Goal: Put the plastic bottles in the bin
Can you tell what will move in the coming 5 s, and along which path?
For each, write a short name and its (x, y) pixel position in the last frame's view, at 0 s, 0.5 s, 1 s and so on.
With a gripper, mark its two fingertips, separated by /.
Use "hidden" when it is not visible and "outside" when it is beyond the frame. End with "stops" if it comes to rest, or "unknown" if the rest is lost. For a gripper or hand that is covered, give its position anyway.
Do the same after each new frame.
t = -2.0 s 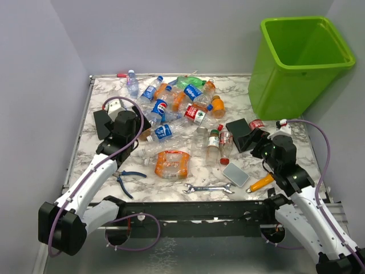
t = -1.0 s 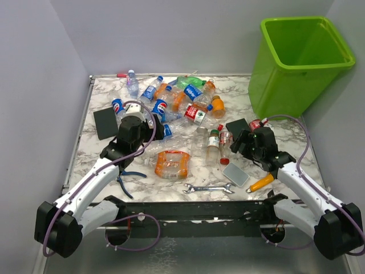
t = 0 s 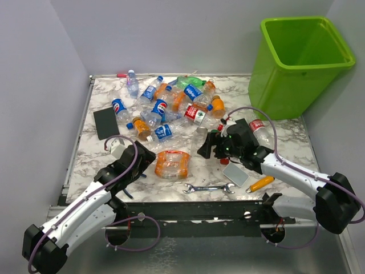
large orange-label bottle: (169, 164) (170, 164) (171, 163) (173, 162) (173, 162) (173, 162) (177, 158) (194, 138) (203, 139) (207, 139) (208, 137)
blue-handled pliers: (127, 182) (131, 179) (135, 176) stops
robot's left gripper: (140, 167)/(154, 154) (147, 171)/(156, 159) (152, 164)/(156, 159) (152, 159)/(157, 154) (157, 171)/(171, 160) (161, 172)/(169, 165) (163, 163)/(167, 160) (178, 134)/(183, 135) (189, 135)/(193, 139) (188, 129)/(200, 143) (203, 139)/(207, 150)
robot's right gripper: (198, 151)/(213, 150) (194, 154)/(208, 152) (195, 153)/(208, 151) (196, 155)/(210, 151) (196, 156)/(210, 152) (197, 156)/(210, 152) (198, 156)/(212, 151) (199, 141)/(212, 130) (196, 144)/(206, 135) (203, 141)/(206, 137) (204, 134)/(206, 129)

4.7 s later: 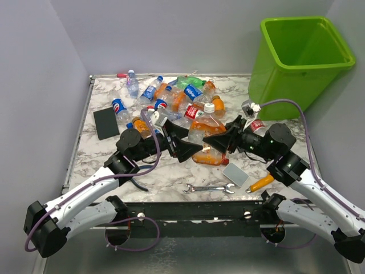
large orange-label bottle: (209, 137) (207, 137) (206, 136) (204, 136) (232, 106) (267, 67) (300, 28) (298, 35) hidden hidden hidden
robot's left gripper: (193, 132)/(202, 146) (205, 143)/(207, 149) (204, 142)/(206, 149) (200, 141)/(203, 148) (190, 131)/(202, 144) (138, 119)/(160, 118) (129, 123)/(151, 119) (133, 123)/(155, 120) (135, 124)/(156, 121) (134, 124)/(156, 121) (135, 128)/(157, 125)
robot's right gripper: (204, 137)/(207, 132) (202, 136)/(207, 126) (213, 113)/(226, 102) (201, 112)/(212, 107) (210, 109)/(214, 108) (288, 45)/(296, 46) outside/(331, 5) (328, 13)/(334, 19) (306, 13)/(322, 27) (257, 20)/(277, 25) (207, 138)/(222, 137)

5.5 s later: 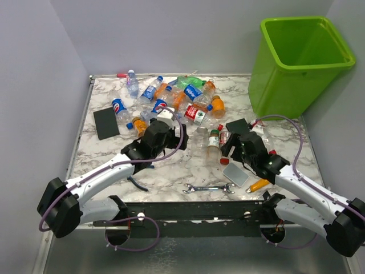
clear bottle with silver lid: (200, 142) (200, 142) (200, 142) (199, 138) (195, 123) (185, 138) (183, 136) stops
robot's left gripper: (168, 132)/(188, 136) (191, 137)/(208, 141) (194, 145)/(209, 149) (192, 144)/(206, 148) (187, 126)/(200, 134) (179, 139)/(189, 153) (176, 134)/(187, 149) stops
robot's right gripper: (222, 147)/(237, 152) (222, 151)/(236, 155) (222, 149)/(236, 153) (222, 149)/(236, 151) (217, 126)/(229, 122) (196, 121)/(204, 115) (185, 124)/(192, 119) (178, 124)/(186, 119) (177, 123)/(185, 118) (179, 117)/(185, 114) (178, 118)/(184, 115)

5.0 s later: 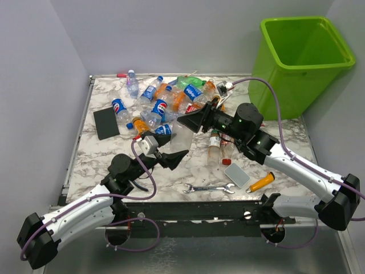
clear bottle with silver lid: (182, 134) (185, 136) (228, 90) hidden hidden hidden hidden hidden hidden hidden hidden
robot's left gripper: (177, 135)/(188, 149) (176, 133)/(189, 151) (159, 126)/(176, 141) (139, 124)/(160, 129) (138, 123)/(159, 127) (141, 123)/(162, 127) (143, 123)/(165, 125) (147, 125)/(169, 128) (154, 134)/(175, 136) (182, 144)/(201, 146) (204, 153)/(220, 159)
robot's right gripper: (178, 118)/(184, 115) (180, 121)/(187, 117) (228, 70)/(241, 69) (312, 18)/(326, 27) (315, 25)/(325, 35) (304, 19)/(320, 33) (259, 13)/(282, 20) (204, 113)/(221, 112) (211, 145)/(226, 145) (217, 145)/(233, 148) (225, 143)/(241, 147)

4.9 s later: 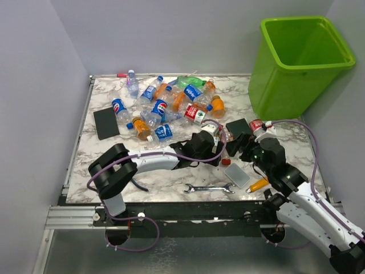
green-capped coffee bottle: (214, 148) hidden hidden (205, 114) (191, 139) (188, 135) (188, 135) (194, 133) (190, 148) (189, 146) (188, 144)
robot's left gripper: (204, 152)/(220, 158) (207, 154)/(220, 159) (206, 153)/(216, 158) (195, 124)/(205, 132) (183, 144)/(190, 154) (180, 140)/(188, 151) (180, 140)/(189, 150) (182, 138)/(196, 158) (186, 142)/(197, 157) (189, 145)/(195, 154) (186, 143)/(193, 152)
robot's right gripper: (225, 143)/(241, 147) (226, 143)/(241, 147) (228, 140)/(244, 143) (229, 111)/(243, 104) (209, 108)/(219, 102) (199, 110)/(206, 110) (193, 116)/(196, 115) (195, 112)/(200, 110) (184, 131)/(189, 127) (178, 132)/(184, 128) (179, 132)/(187, 127)

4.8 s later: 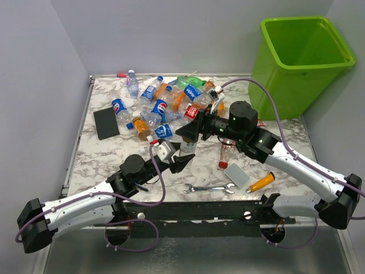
green-capped coffee bottle: (188, 146) (189, 141) (212, 93) (291, 41) hidden hidden hidden hidden hidden hidden hidden
small red-capped bottle: (227, 151) (227, 151) (227, 151) (227, 151) (227, 151) (227, 151) (227, 151) (227, 151) (227, 150) (225, 150) (211, 139)
robot's left gripper: (188, 145)/(194, 153) (186, 143)/(193, 152) (172, 133)/(190, 149) (163, 129)/(183, 141) (160, 129)/(180, 140) (163, 129)/(183, 138) (195, 137)/(211, 150) (216, 147)/(230, 159) (217, 144)/(233, 154) (219, 146)/(228, 152) (211, 136)/(219, 141)
robot's right gripper: (176, 131)/(184, 127) (183, 126)/(187, 124) (215, 72)/(224, 71) (313, 16)/(322, 24) (303, 30)/(319, 45) (272, 17)/(292, 28) (221, 119)/(237, 120) (246, 128)/(261, 136) (249, 131)/(265, 140) (250, 132)/(266, 140) (251, 125)/(268, 131)

